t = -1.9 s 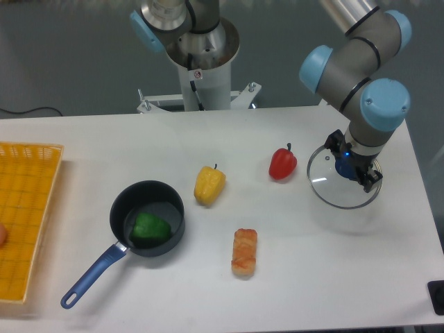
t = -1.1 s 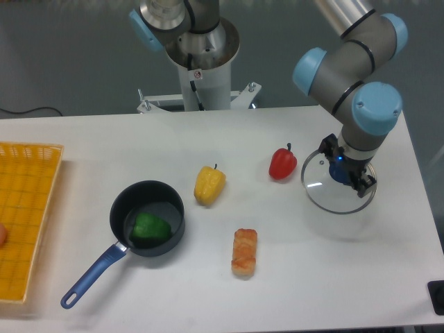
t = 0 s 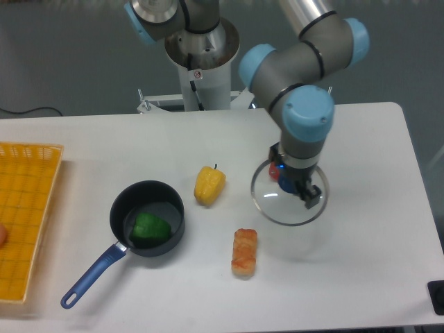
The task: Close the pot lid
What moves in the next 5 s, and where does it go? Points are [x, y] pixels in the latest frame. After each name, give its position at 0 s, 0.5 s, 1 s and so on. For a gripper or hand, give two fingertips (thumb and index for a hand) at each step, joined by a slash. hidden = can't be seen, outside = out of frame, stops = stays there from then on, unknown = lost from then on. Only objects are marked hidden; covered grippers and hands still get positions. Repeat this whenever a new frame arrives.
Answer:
glass lid with blue knob: [289, 191] [248, 203] [205, 207] [170, 209] [154, 213] [148, 214] [146, 212] stops
gripper: [296, 194]/[286, 181] [255, 205]/[245, 192] [207, 212]/[197, 200] [175, 213]/[165, 200] [157, 213]/[147, 201] [153, 224]/[144, 212] [149, 221]/[140, 208] [148, 213]/[139, 201] stops

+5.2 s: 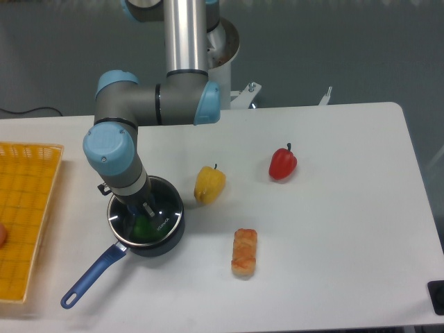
glass lid with blue knob: [146, 211] [146, 211] [146, 212] [145, 212] [145, 212] [145, 212] [145, 212] [145, 212] [145, 212] [145, 212] [133, 222]
dark pot with blue handle: [137, 229] [137, 229] [137, 229] [138, 229] [138, 228] [138, 228] [138, 228] [138, 228] [138, 228] [138, 228] [127, 238]
green bell pepper: [151, 228] [151, 228] [151, 228] [151, 228] [151, 228] [151, 228] [151, 228] [151, 228] [151, 228] [151, 228] [139, 237]
orange bread loaf: [244, 253] [244, 253] [244, 253] [244, 253] [244, 253] [244, 253] [244, 253] [244, 253] [242, 254] [228, 261] [221, 264]
human hand: outside outside outside outside outside outside outside outside [249, 275]/[241, 253] [170, 272]/[150, 249] [132, 257]/[101, 234]
gripper: [149, 215]/[140, 203] [148, 215]/[139, 203] [149, 215]/[140, 203] [149, 217]/[138, 202] [151, 220]/[135, 197] [152, 221]/[132, 193] [149, 219]/[128, 191] [141, 212]/[121, 183] [150, 196]/[129, 167] [212, 189]/[190, 159] [274, 178]/[251, 147]

